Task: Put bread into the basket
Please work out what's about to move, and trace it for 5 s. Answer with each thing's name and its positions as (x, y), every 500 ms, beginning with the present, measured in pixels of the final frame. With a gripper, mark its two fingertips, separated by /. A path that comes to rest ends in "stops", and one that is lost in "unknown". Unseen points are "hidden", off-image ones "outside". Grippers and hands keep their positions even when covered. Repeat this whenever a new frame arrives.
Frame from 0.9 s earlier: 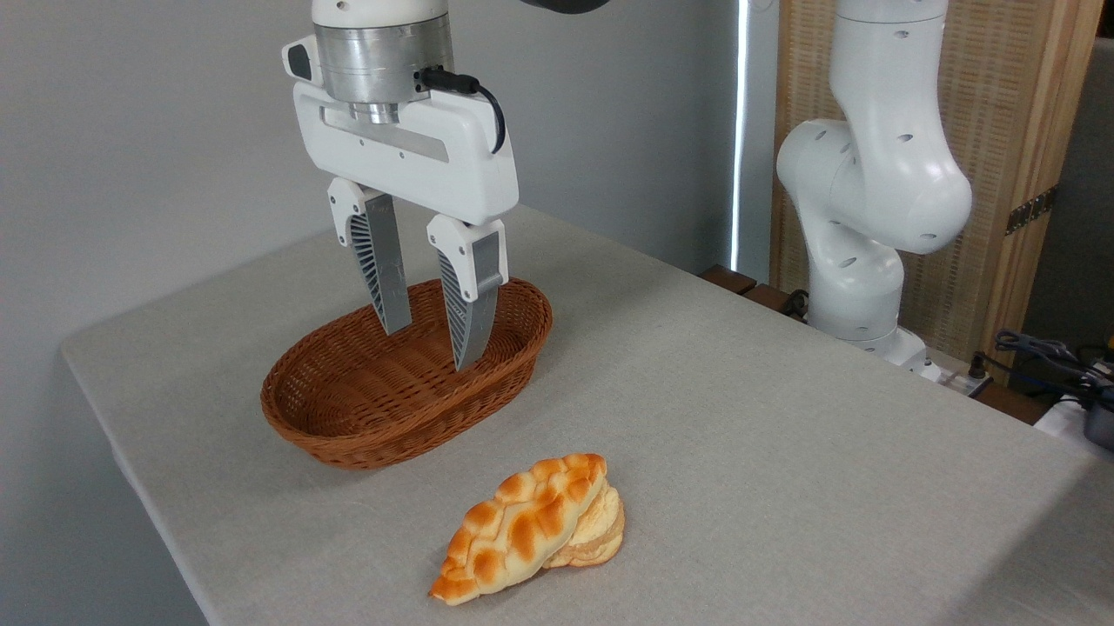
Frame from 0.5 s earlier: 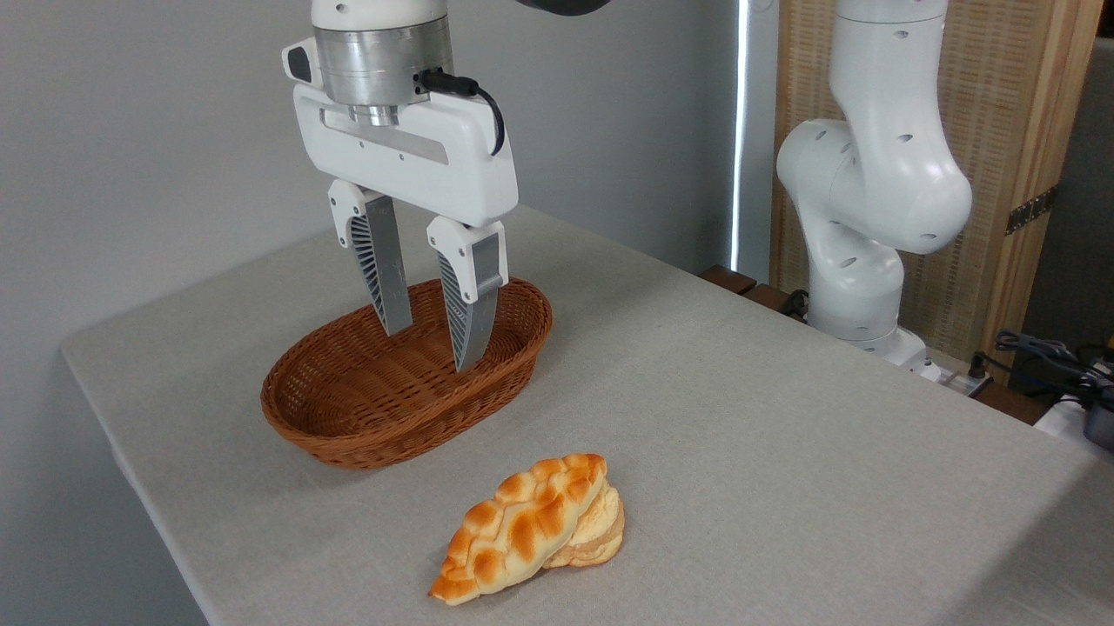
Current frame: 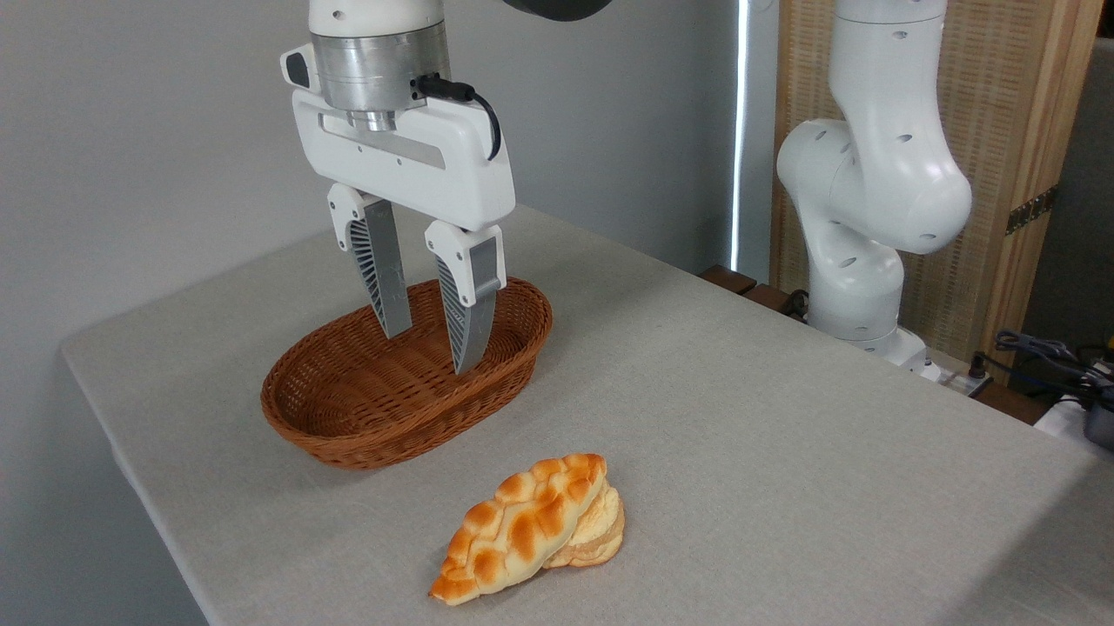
braided bread loaf: (520, 529) (520, 529) (520, 529) (520, 529) (522, 532) (522, 534) (522, 534) (520, 531) (502, 504) (427, 399) (390, 342)
robot gripper: (395, 336)/(461, 374) (400, 343)/(467, 379) (484, 412)/(540, 468) (488, 464)/(531, 521) (491, 495)/(531, 553) (496, 504)/(537, 564) (500, 508)/(543, 570) (499, 510)/(538, 564) (481, 485)/(514, 528) (409, 381)/(436, 413) (373, 323)/(398, 351)

